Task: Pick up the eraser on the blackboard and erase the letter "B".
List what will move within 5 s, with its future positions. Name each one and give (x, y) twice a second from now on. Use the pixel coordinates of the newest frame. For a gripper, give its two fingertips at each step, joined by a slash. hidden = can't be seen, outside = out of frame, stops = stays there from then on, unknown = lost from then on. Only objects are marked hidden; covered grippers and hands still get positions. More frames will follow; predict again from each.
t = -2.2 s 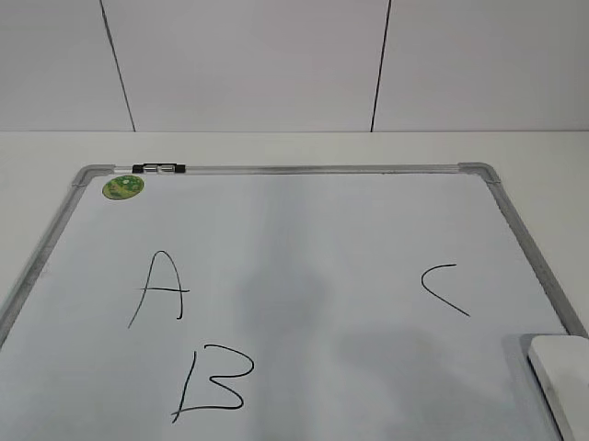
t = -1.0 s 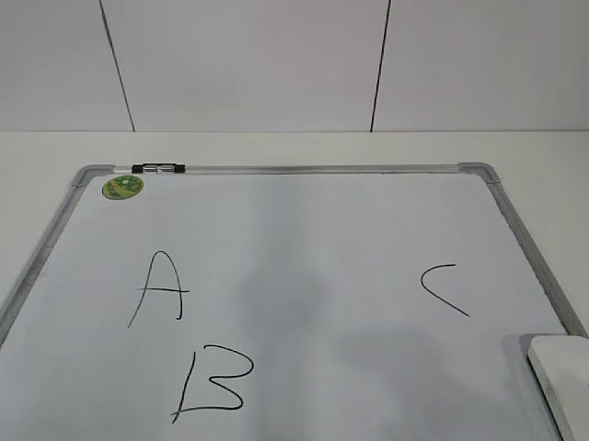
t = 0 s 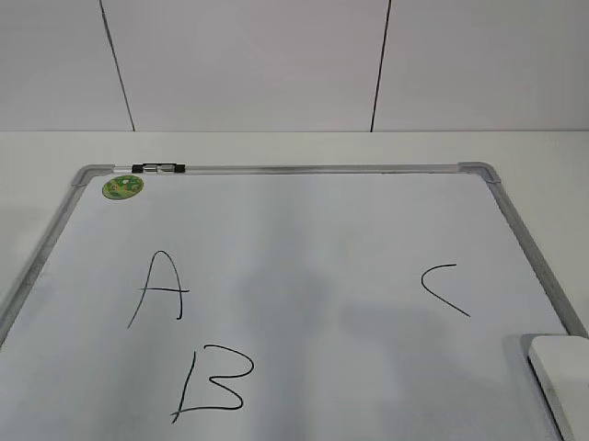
robot's left gripper: outside outside (25, 212)/(49, 213) (48, 245)/(70, 246) (53, 246)/(74, 247) (61, 248)/(67, 249) stops
robot's right gripper: outside outside outside outside outside outside outside outside outside (582, 406)/outside (572, 395)/outside

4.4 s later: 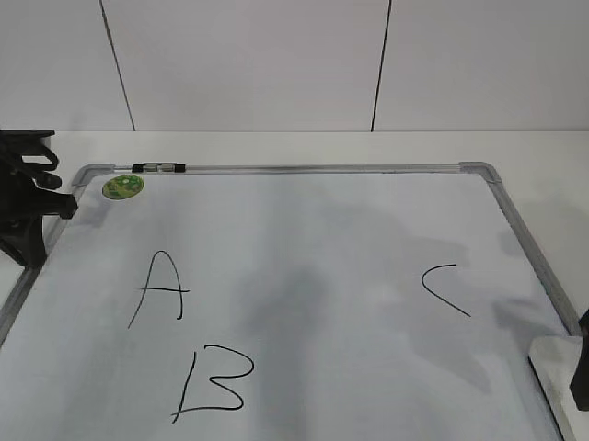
white whiteboard eraser: (571, 391) (571, 391) (571, 391) (571, 391) (571, 391) (571, 391) (572, 391) (576, 390) (573, 372) (489, 354) (387, 344)
robot's right gripper: (587, 408)/outside (571, 397)/outside (568, 390)/outside (565, 398)/outside (553, 403)/outside (559, 410)/outside (561, 417)/outside (564, 417)/outside (563, 382)/outside (476, 355)/(533, 343) (344, 350)/(395, 329)

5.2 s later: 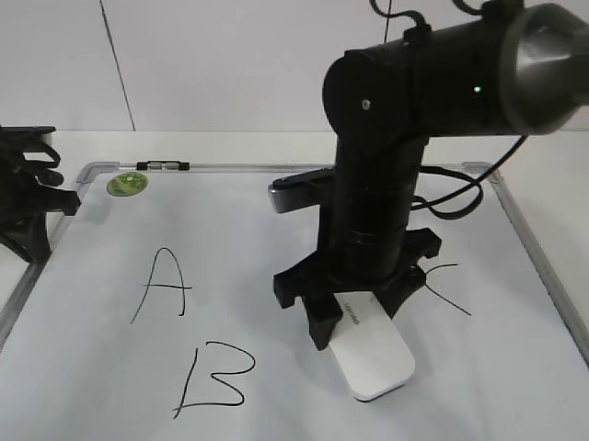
white whiteboard eraser: (361, 342) (340, 333) (271, 378) (194, 422) (193, 401) (213, 378) (233, 356) (243, 353) (251, 355) (275, 343) (340, 275)
robot's right gripper: (325, 342)/(375, 322) (306, 335)/(352, 314) (243, 387)/(293, 356) outside/(188, 409) (151, 427)/(205, 382) (200, 354)/(248, 324) (208, 357)/(254, 325) outside/(187, 408) outside/(200, 401) (242, 348)/(286, 320) (306, 292)/(346, 270)

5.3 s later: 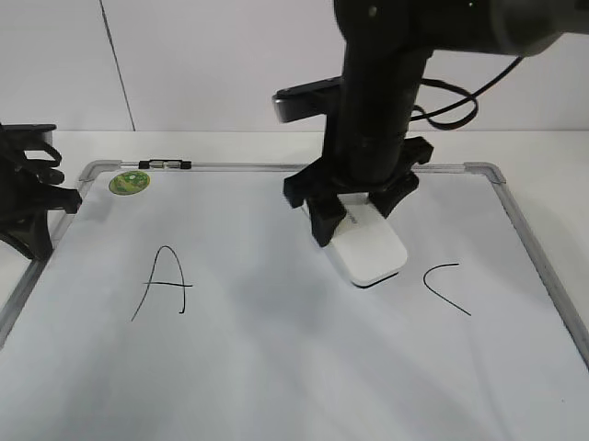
white whiteboard eraser: (356, 237) (466, 191) (523, 246) (527, 257) (530, 257) (529, 260) (525, 265) (522, 269) stops
robot's left gripper: (71, 242)/(73, 242) (71, 242)/(72, 242) (70, 242)/(73, 242) (70, 243)/(72, 243) (70, 243)/(72, 243) (70, 243)/(72, 243) (70, 244)/(72, 244) (69, 244)/(71, 244) (57, 242)/(76, 243) (27, 200)/(55, 202) outside
robot's right gripper: (325, 236)/(368, 219) (436, 186)/(483, 184) (497, 250)/(544, 249) (496, 254)/(542, 255) (498, 254)/(544, 254) (498, 255)/(546, 255) (493, 252)/(549, 253) (485, 180)/(538, 183) (499, 145)/(554, 149) (518, 91)/(576, 100) outside

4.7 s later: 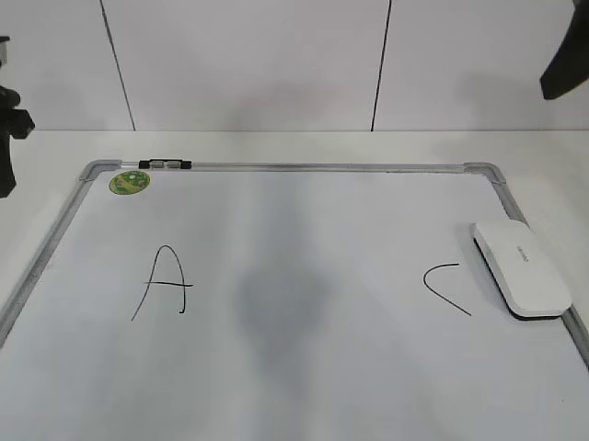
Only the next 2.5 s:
robot's left gripper: (13, 172)/(41, 173) outside outside stops
robot's right gripper: (550, 91)/outside outside outside stops

